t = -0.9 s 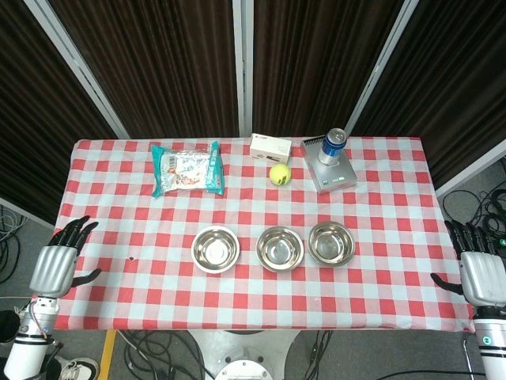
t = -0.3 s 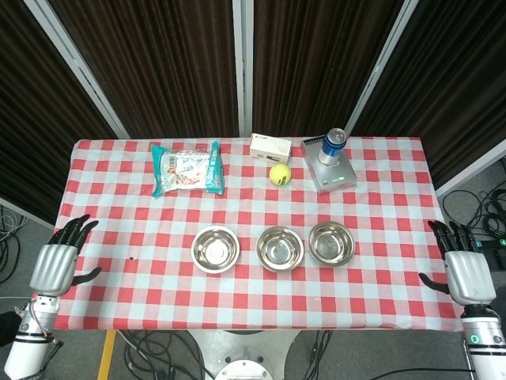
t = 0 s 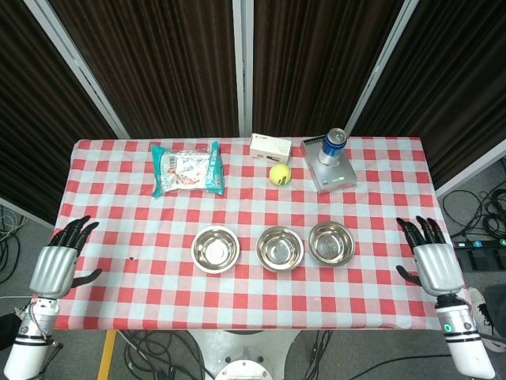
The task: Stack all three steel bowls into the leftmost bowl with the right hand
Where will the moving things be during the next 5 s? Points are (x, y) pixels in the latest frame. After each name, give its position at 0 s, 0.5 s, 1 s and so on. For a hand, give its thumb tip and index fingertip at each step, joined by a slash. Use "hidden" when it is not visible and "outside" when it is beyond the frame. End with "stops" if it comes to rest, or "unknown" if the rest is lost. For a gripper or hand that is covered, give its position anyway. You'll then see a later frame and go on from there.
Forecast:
steel bowl: (331, 244) (331, 244) (331, 244) (331, 244) (329, 238) (330, 233) (323, 221) (275, 215) (233, 230) (221, 241) (212, 249)
left robot hand: (101, 270)/(99, 223) (85, 268)/(79, 221) (81, 270)/(74, 222) (79, 270)/(72, 223) (78, 270)/(71, 223) (78, 269)/(70, 222) (78, 270)/(70, 223) (78, 273)/(71, 226) (75, 273)/(68, 227) (71, 274)/(62, 227) (69, 273)/(61, 227)
right robot hand: (397, 267)/(397, 218) (359, 267)/(349, 235) (347, 269)/(335, 241) (339, 266)/(329, 242) (334, 260)/(326, 241) (334, 255)/(327, 236) (325, 243)/(318, 226) (279, 238)/(271, 222) (237, 251)/(229, 236) (223, 255)/(213, 240) (224, 255)/(207, 235)

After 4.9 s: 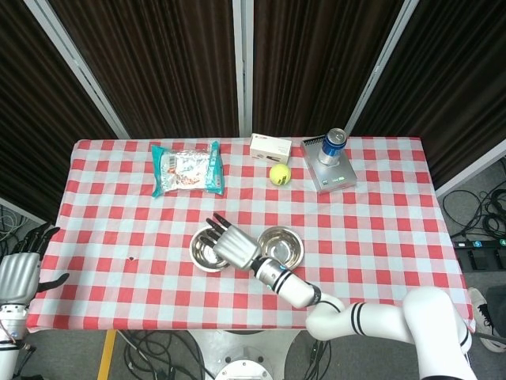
steel bowl: (280, 249) (280, 249) (280, 249) (280, 249) (280, 249) (279, 247) (275, 242) (278, 237) (263, 230) (218, 245) (213, 247)
right robot hand: (215, 256)/(199, 238) (259, 249)/(240, 222) (289, 258)/(275, 238) (292, 266)/(277, 244) (292, 269)/(276, 246) (286, 267)/(272, 244) (281, 262)/(270, 242) (282, 258)/(273, 238) (267, 253)/(258, 235) (225, 264)/(214, 247) (220, 262)/(207, 245)

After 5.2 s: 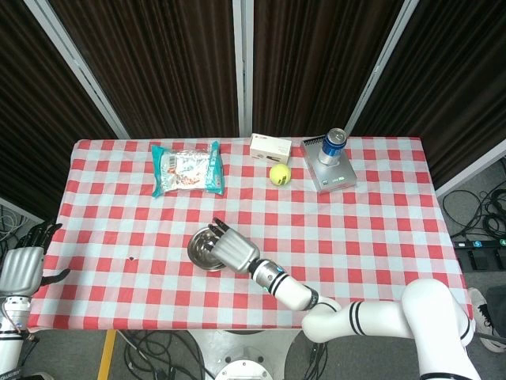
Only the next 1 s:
left robot hand: (70, 270)/(62, 224) (72, 268)/(64, 223) (80, 267)/(74, 221)
right robot hand: (218, 260)/(205, 244) (258, 233)/(238, 208) (372, 253)/(363, 201)

